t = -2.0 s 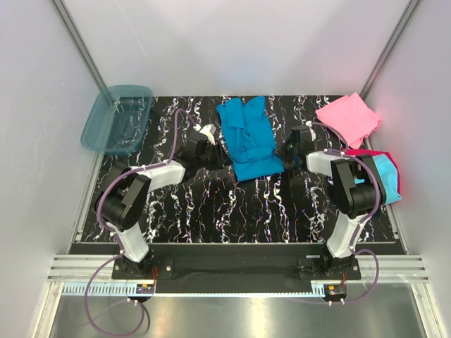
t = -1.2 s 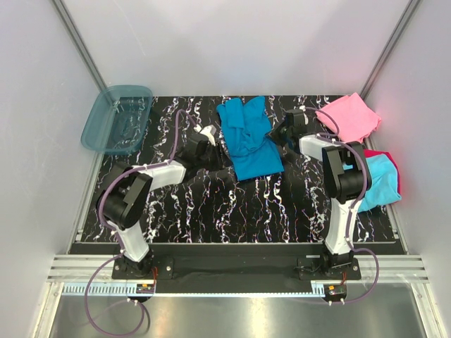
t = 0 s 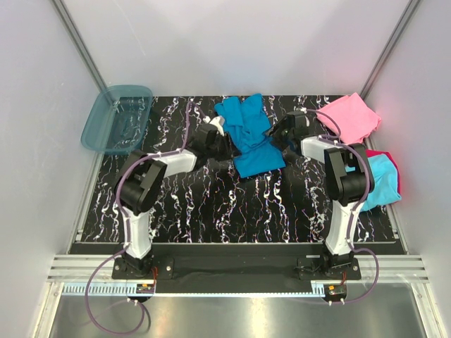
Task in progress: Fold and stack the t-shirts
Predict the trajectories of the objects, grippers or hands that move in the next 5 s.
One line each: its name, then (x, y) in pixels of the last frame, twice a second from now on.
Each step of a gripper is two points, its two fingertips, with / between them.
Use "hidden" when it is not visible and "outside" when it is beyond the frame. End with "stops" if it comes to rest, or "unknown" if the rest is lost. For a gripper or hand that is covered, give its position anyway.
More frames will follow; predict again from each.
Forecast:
robot's left gripper: (235, 155)/(240, 154) (239, 147)/(245, 146) (231, 154)/(237, 153) (229, 148)/(236, 148) (229, 150)/(235, 149) (230, 153)/(237, 152) (232, 148)/(240, 148) (237, 148)/(244, 148) (238, 150)/(241, 150) (238, 150)/(238, 150) (234, 139)/(234, 139)
robot's right gripper: (264, 134)/(271, 142) (270, 134)/(277, 142) (270, 135)/(277, 143) (271, 133)/(278, 141) stops

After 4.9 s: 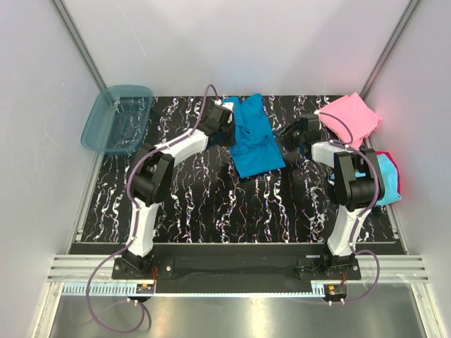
robot's left gripper: (234, 143)/(234, 143) (228, 136)/(233, 136) (228, 141)/(236, 141) (232, 148)/(239, 148) (235, 151)/(235, 151) (235, 150)/(235, 150) (235, 136)/(235, 136) (224, 138)/(234, 137) (213, 168)/(222, 166) (226, 170)/(233, 167) (235, 169)/(241, 166)
robot's right gripper: (275, 134)/(280, 140) (274, 133)/(279, 140) (274, 133)/(279, 140) (275, 133)/(280, 140) (275, 132)/(280, 139) (276, 132)/(280, 138) (276, 131)/(280, 138) (276, 136)/(281, 142) (286, 150)/(292, 159) (283, 153)/(288, 162) (271, 154)/(277, 163)

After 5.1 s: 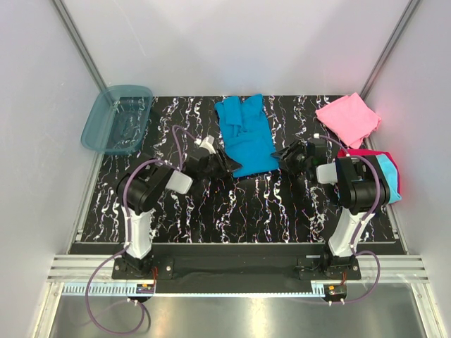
dark blue t-shirt: (247, 137) (246, 142) (242, 163) (240, 165) (240, 150) (241, 146) (241, 144) stops
robot's left gripper: (236, 168)/(241, 165) (235, 170)/(235, 170) (221, 196)/(221, 196) (215, 192)/(216, 192) (223, 162)/(223, 162) (214, 136)/(214, 136) (216, 130)/(217, 130) (204, 130)/(213, 128) (199, 119)/(209, 116) (218, 135)/(228, 133) (221, 132)/(231, 130)
robot's right gripper: (272, 155)/(277, 163) (268, 171)/(268, 171) (266, 194)/(266, 194) (269, 192)/(269, 192) (264, 152)/(264, 152) (265, 135)/(265, 135) (264, 127)/(264, 127) (260, 122)/(262, 124) (263, 107)/(271, 115) (257, 125)/(266, 132) (253, 116)/(262, 123)

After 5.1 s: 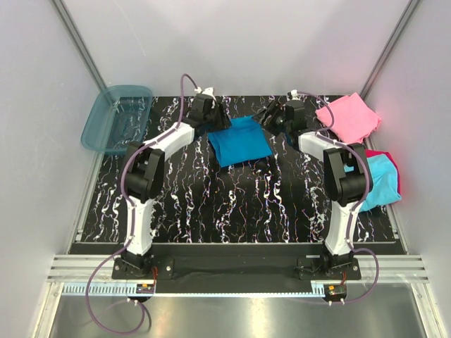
robot's left gripper: (220, 126)/(230, 124) (214, 130)/(224, 127) (213, 130)/(222, 127) (194, 105)/(206, 102) (198, 152)/(209, 148) (210, 149)/(218, 144) (208, 151)/(214, 145) (209, 144)/(213, 137) (210, 145)/(215, 139) (215, 147)/(220, 141) (215, 148)/(220, 142)
robot's right gripper: (253, 119)/(262, 125) (261, 136)/(270, 143) (267, 141)/(276, 148) (274, 134)/(283, 143) (273, 133)/(280, 142) (266, 131)/(272, 140) (259, 132)/(266, 140) stops

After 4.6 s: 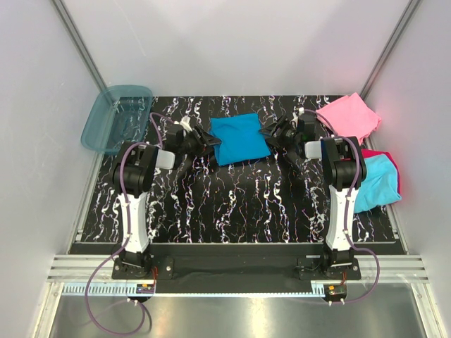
dark blue t-shirt: (239, 139) (239, 139) (239, 139) (239, 140) (243, 139) (266, 128) (305, 149) (325, 156) (338, 161) stops
robot's left gripper: (215, 147)/(220, 141) (215, 149)/(220, 142) (216, 147)/(221, 141) (218, 144)/(219, 142) (220, 143)/(220, 143) (246, 121)/(246, 121) (290, 154)/(290, 154) (310, 146)/(310, 146) (313, 176)/(315, 175) (301, 187)/(305, 184) (277, 144)/(284, 142)
robot's right gripper: (259, 132)/(266, 140) (260, 132)/(266, 140) (258, 132)/(264, 140) (251, 141)/(253, 142) (256, 144)/(256, 144) (281, 116)/(281, 116) (324, 139)/(324, 139) (353, 139)/(353, 139) (362, 156)/(362, 156) (357, 146)/(362, 160) (350, 121)/(356, 135)

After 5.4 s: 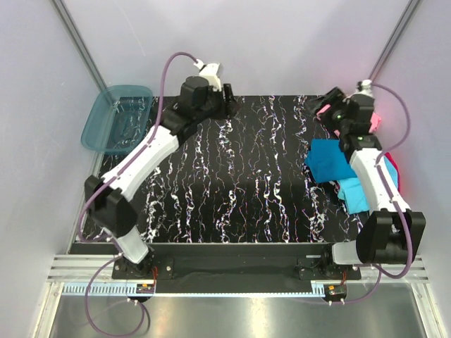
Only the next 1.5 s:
robot's left gripper: (227, 105)/(239, 107) (188, 133)/(204, 134) (187, 148)/(202, 146) (196, 151)/(210, 148)
robot's right gripper: (307, 104)/(319, 114) (257, 151)/(272, 154) (253, 163)/(269, 164) (255, 162)/(271, 164)

